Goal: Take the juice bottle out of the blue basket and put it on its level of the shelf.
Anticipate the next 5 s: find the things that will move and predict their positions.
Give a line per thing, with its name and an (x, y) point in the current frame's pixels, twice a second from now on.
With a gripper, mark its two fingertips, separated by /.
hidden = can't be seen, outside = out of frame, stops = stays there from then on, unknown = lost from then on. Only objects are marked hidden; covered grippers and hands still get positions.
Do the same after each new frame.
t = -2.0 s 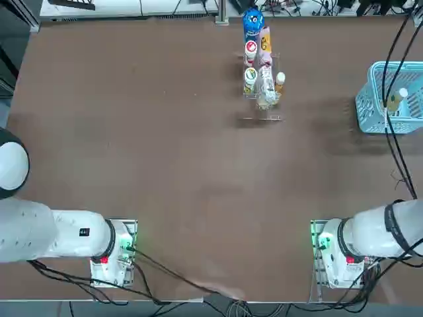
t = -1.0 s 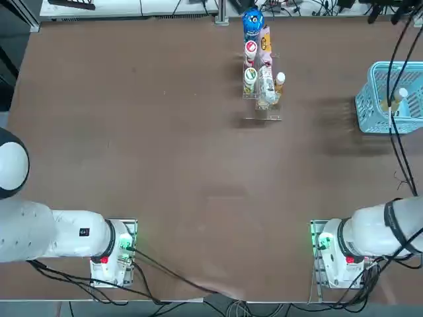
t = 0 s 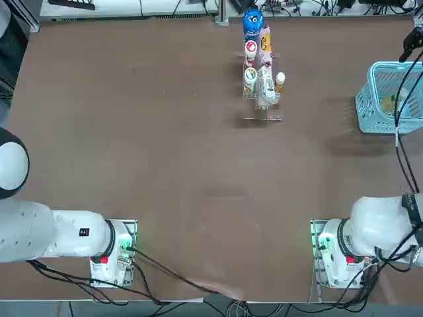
right gripper: (402, 61)/(422, 65) (399, 70)/(420, 76) (397, 80)/(418, 86) (395, 86)/(416, 93) (394, 89)/(414, 95) (393, 91)/(413, 98) (392, 93)/(411, 100) (392, 96)/(409, 102) (393, 97)/(408, 102) (393, 97)/(406, 101) (396, 92)/(409, 96)

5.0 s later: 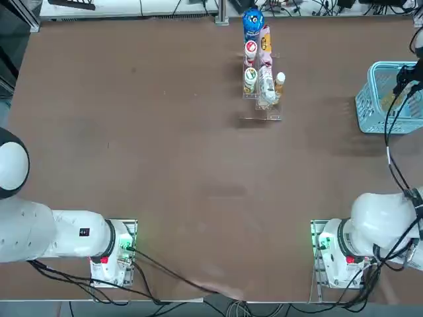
yellow juice bottle with white cap: (395, 98) (407, 83) (406, 64) (388, 47) (360, 40) (331, 42) (307, 44) (292, 51) (284, 57) (281, 60) (278, 63)
right gripper: (396, 92)/(409, 96) (405, 85)/(418, 89) outside (392, 28)/(401, 26) (367, 26)/(374, 23) (337, 29)/(343, 25) (311, 35)/(316, 29) (295, 43)/(299, 36) (288, 50)/(290, 43) (284, 53)/(287, 47) (281, 57)/(284, 50)

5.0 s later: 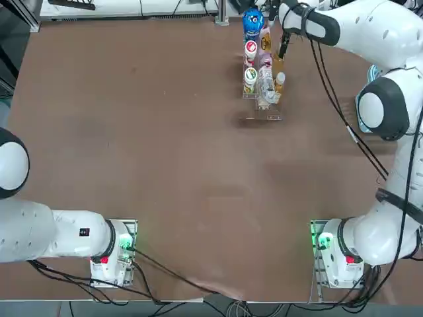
right gripper: (281, 57)/(284, 50) (280, 59)/(282, 52) (278, 61)/(280, 54) (280, 57)/(283, 48) (290, 43)/(293, 32) (305, 20)/(309, 9) outside outside outside (358, 15)/(379, 13) (361, 15)/(384, 14)

